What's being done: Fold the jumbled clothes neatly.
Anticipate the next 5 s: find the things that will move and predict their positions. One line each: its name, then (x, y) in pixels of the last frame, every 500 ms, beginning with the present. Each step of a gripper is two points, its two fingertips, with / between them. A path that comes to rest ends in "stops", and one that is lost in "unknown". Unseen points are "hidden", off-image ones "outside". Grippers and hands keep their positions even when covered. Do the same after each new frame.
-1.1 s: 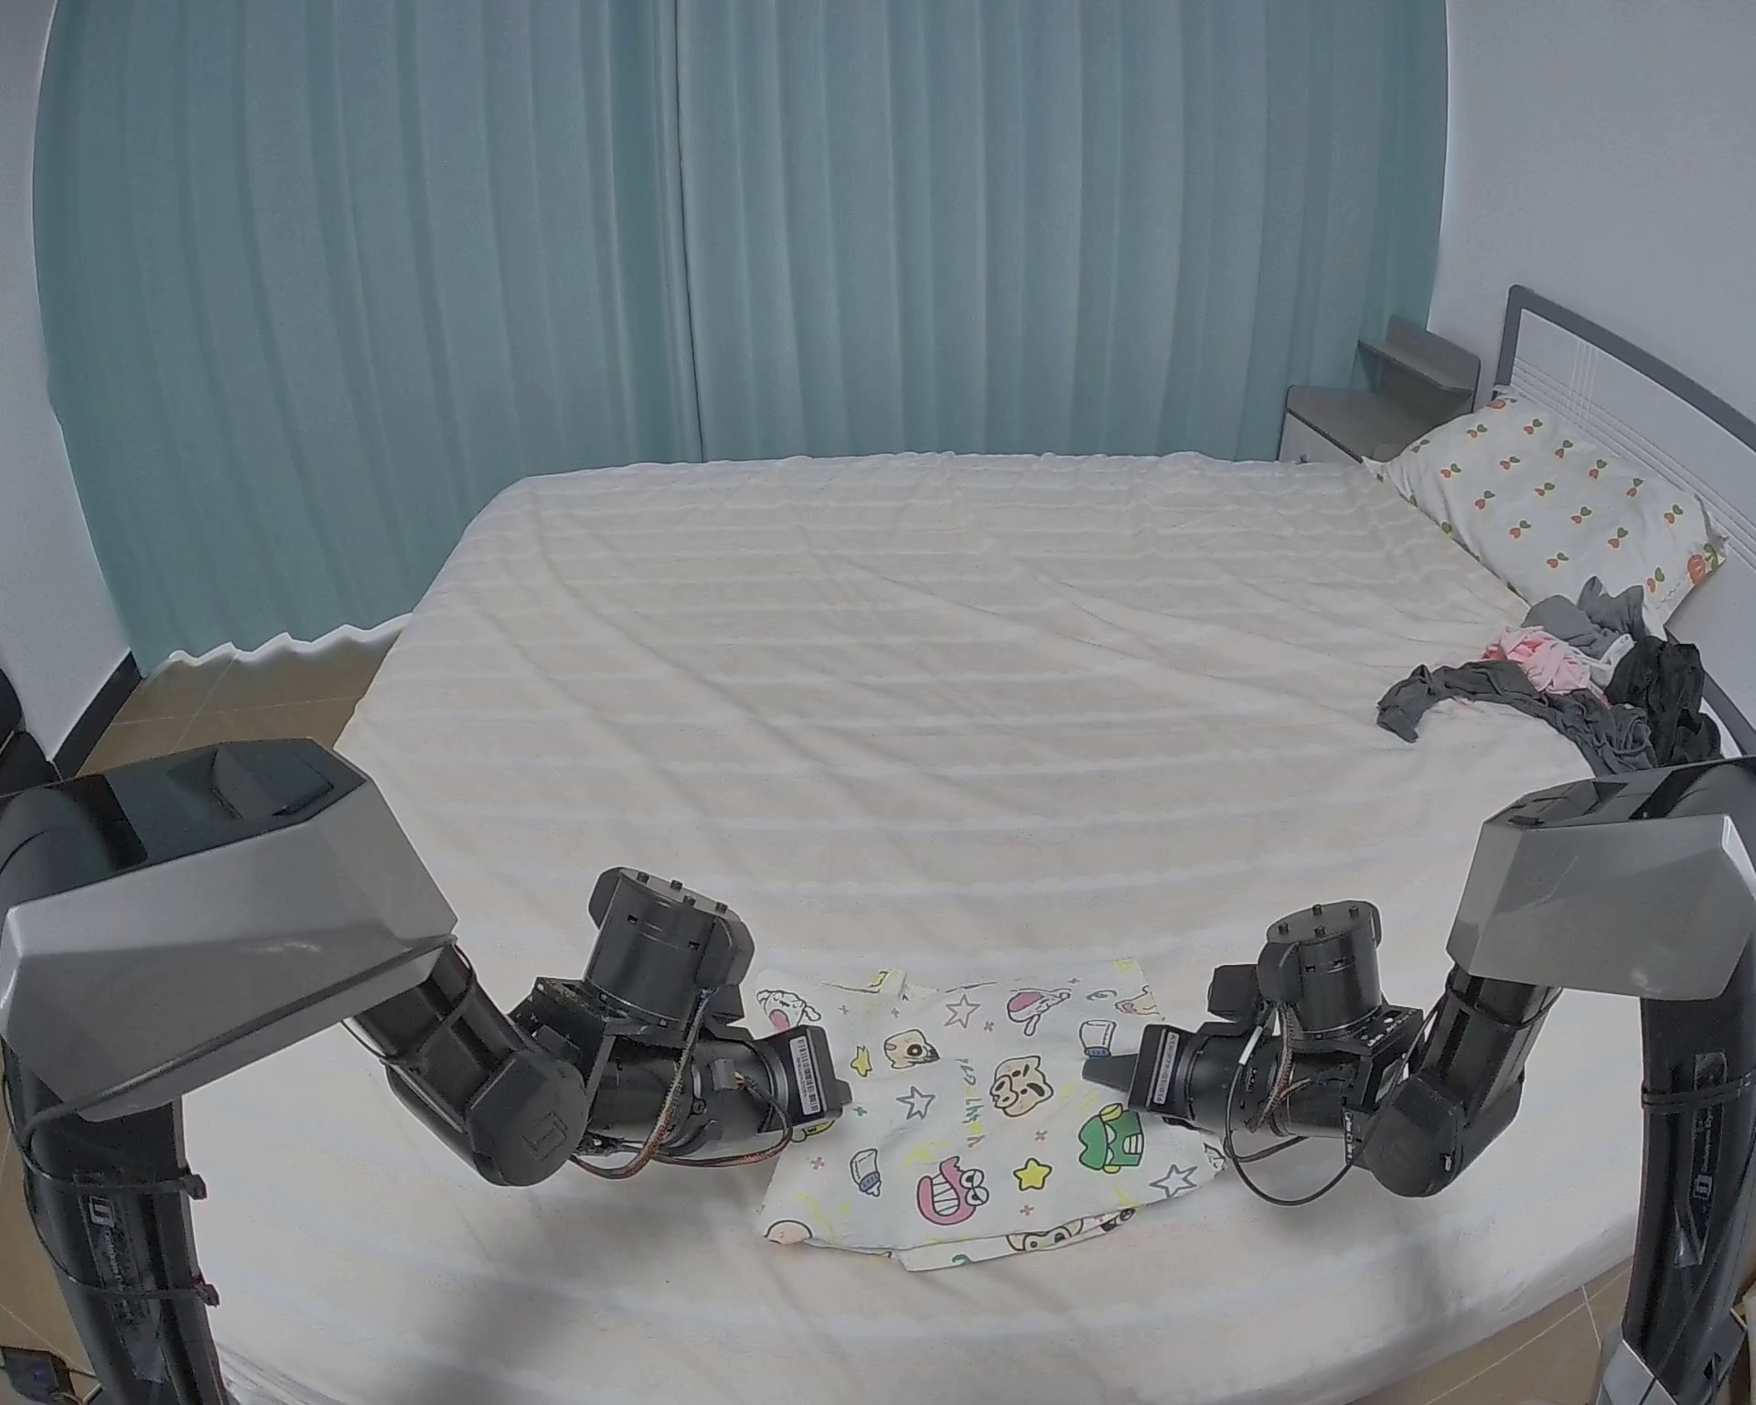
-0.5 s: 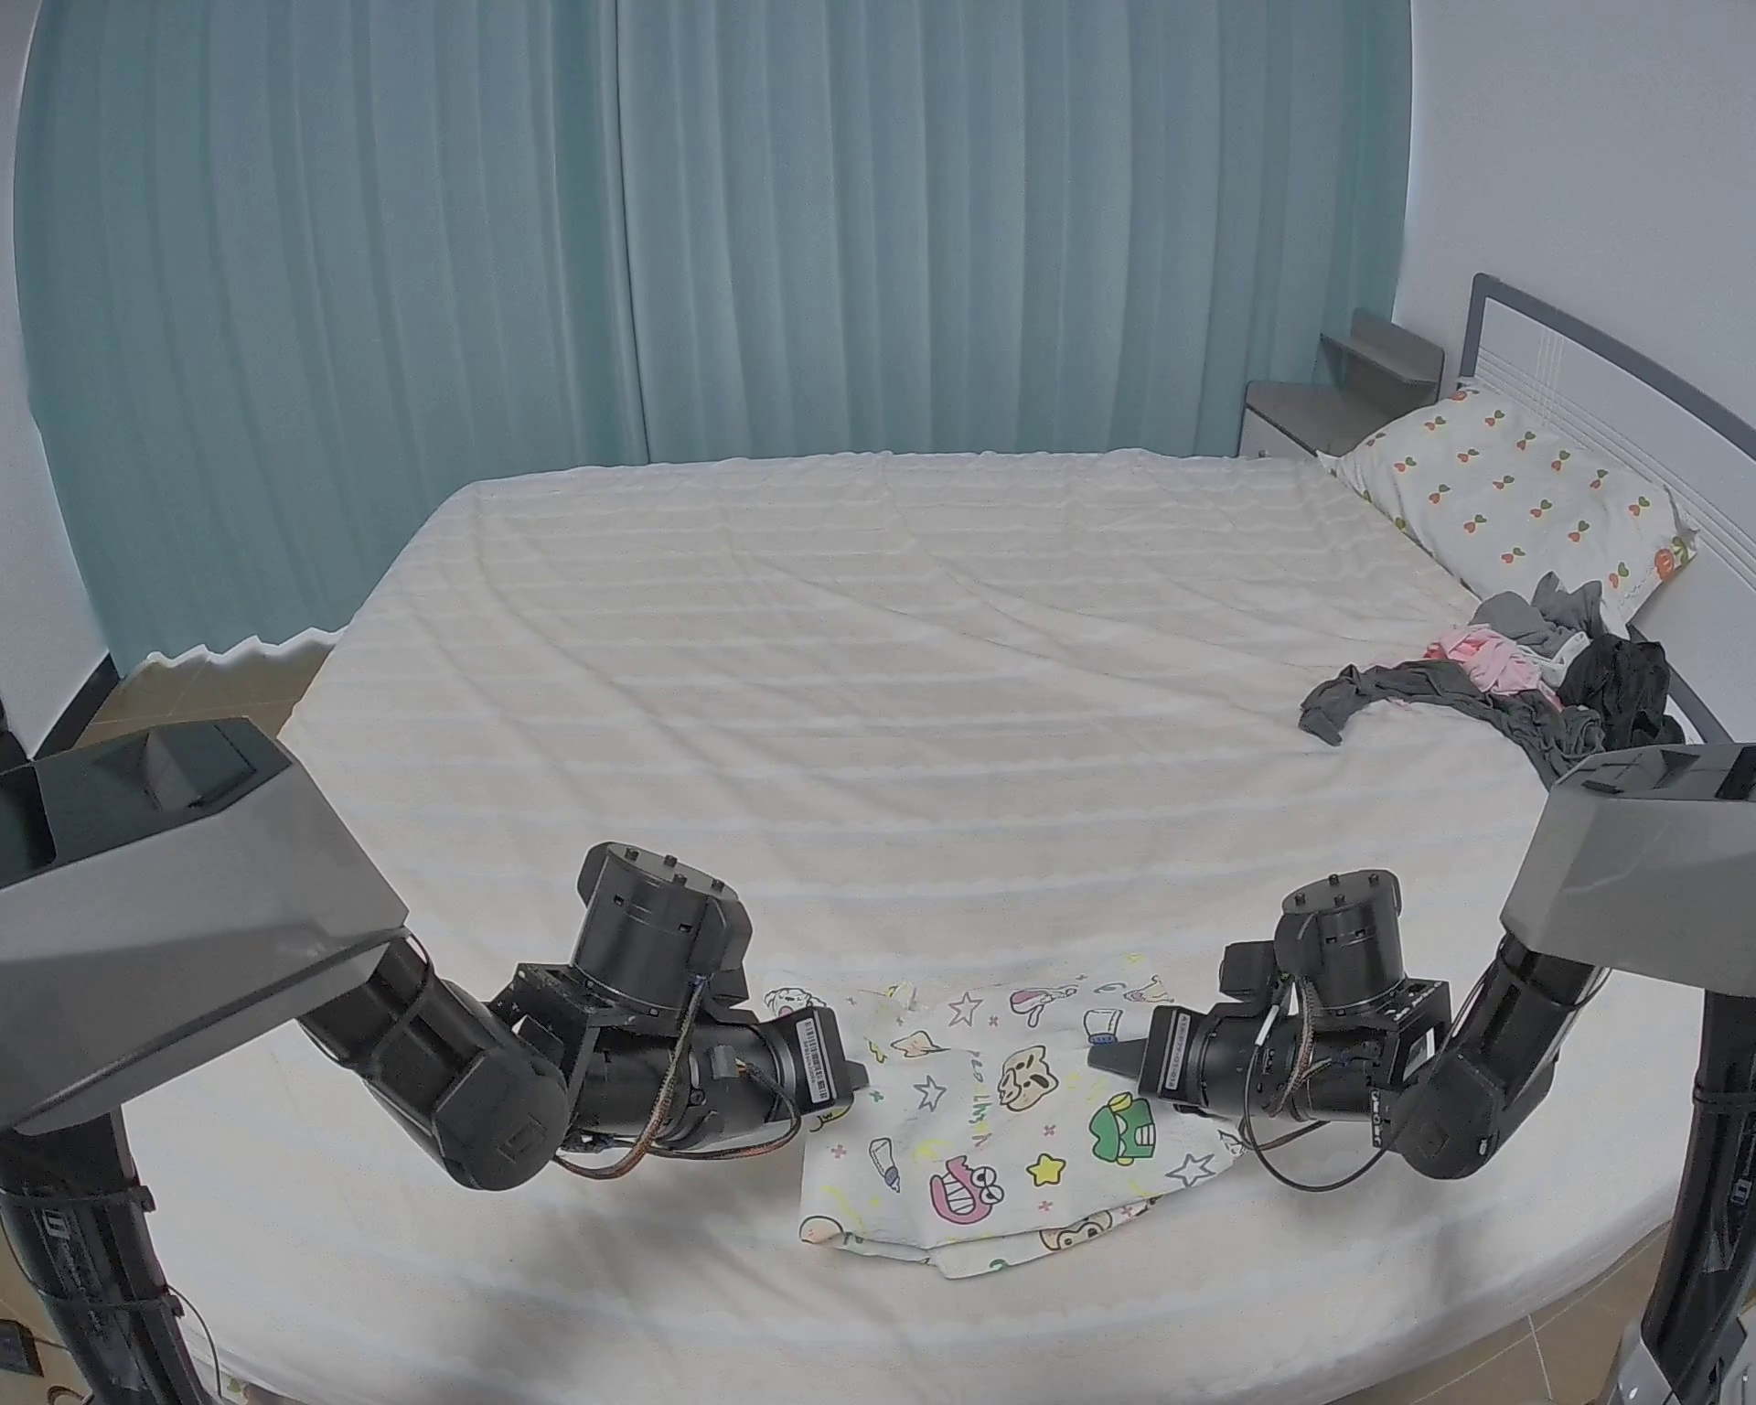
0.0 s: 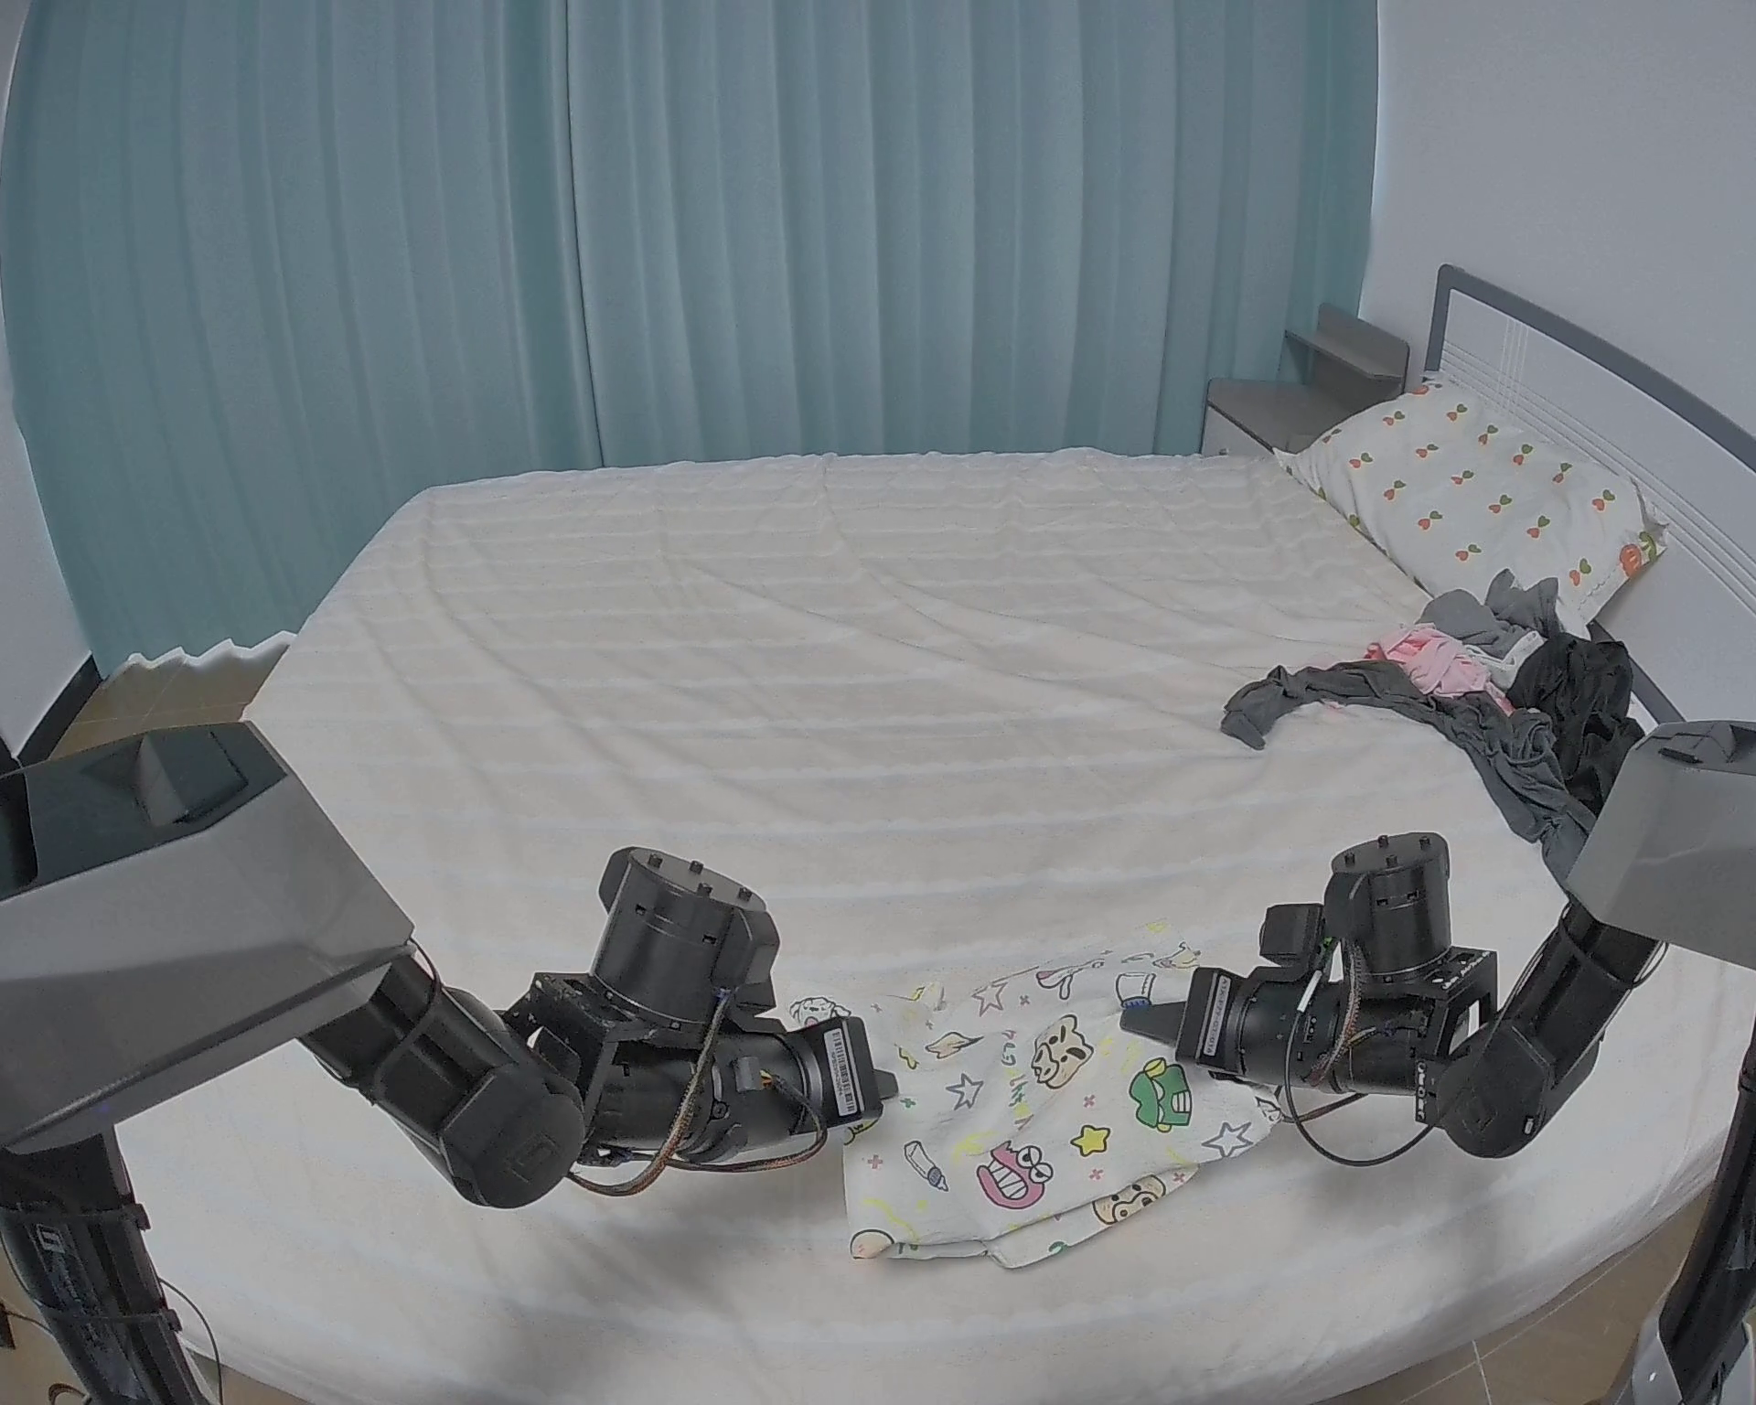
white cartoon-print garment: (1034, 1106) (1043, 1111) (1025, 1128) (1007, 1144) (993, 1151) stops
robot's left gripper: (880, 1090)/(889, 1087) (891, 1090)/(900, 1087) (866, 1092)/(875, 1090) (830, 1132)/(839, 1130) (808, 1170)/(818, 1169) (724, 1190)/(857, 1177) (641, 1269)/(781, 1288) (585, 1142)/(730, 1121) (304, 1055)/(440, 1017) outside/(84, 1043) outside/(37, 1163)
robot's right gripper: (1128, 1018)/(1134, 1019) (1139, 1025)/(1145, 1027) (1135, 1033)/(1141, 1035) (1119, 1081)/(1126, 1082) (1129, 1111)/(1135, 1112) (1099, 1130)/(1200, 1133) (1158, 1194)/(1264, 1174) (1243, 1096)/(1351, 1074) (1453, 1041)/(1562, 1008) (1670, 1036)/(1754, 1019) (1691, 1145)/outside

